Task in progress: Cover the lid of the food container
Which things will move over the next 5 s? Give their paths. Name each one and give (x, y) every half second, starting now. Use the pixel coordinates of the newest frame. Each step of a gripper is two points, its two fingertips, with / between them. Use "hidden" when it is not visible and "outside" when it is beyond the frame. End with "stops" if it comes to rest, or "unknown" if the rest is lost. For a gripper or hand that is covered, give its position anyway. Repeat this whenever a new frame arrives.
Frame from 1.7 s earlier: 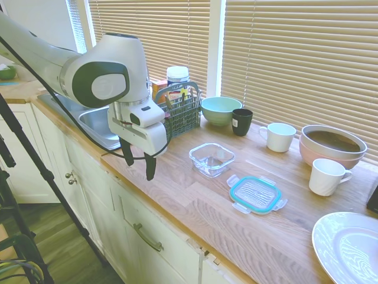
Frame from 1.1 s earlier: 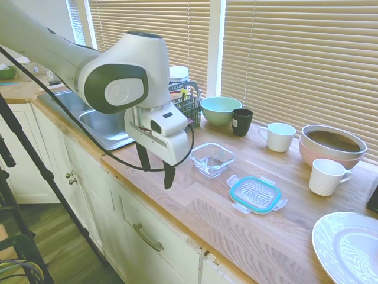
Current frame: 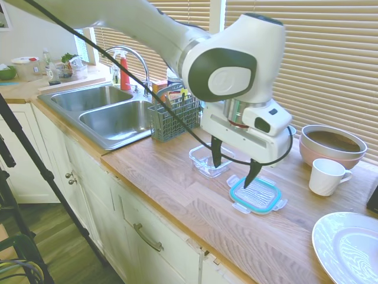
gripper: (242, 180)/(217, 164) (270, 198)/(243, 179) (281, 208)/(255, 187) (275, 211)/(250, 190) (277, 208)/(254, 187) (281, 199)/(257, 179) (279, 198)/(256, 179) (276, 197)/(254, 178) stops

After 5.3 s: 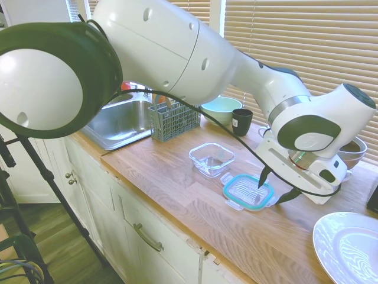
clear lid with teal rim: (248, 192) (245, 192) (242, 192) (239, 184) (236, 176) (234, 166) (228, 153) (226, 142) (222, 141) (219, 140) (218, 144)
gripper: (274, 198)/(255, 183) (268, 198)/(259, 190) (262, 196)/(261, 195) (262, 187)/(262, 187) (250, 163)/(250, 163) (238, 141)/(238, 141) (228, 126)/(228, 126) (224, 114)/(224, 114) (217, 115)/(217, 115) (208, 115)/(208, 115) (207, 119)/(207, 119)

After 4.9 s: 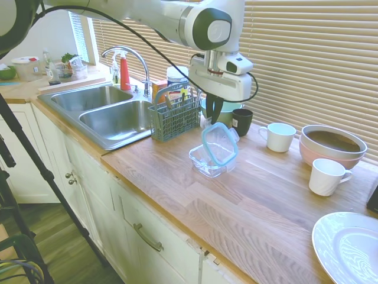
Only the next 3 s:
clear lid with teal rim: (220, 144) (215, 146) (215, 148) (217, 150) stops
square glass food container: (211, 160) (211, 160) (214, 159) (217, 159) stops
gripper: (209, 119)/(209, 119) (200, 123)/(200, 123) (199, 132)/(199, 132) (201, 136)/(201, 136) (200, 137)/(200, 137) (202, 137)/(200, 136) (202, 132)/(191, 129)

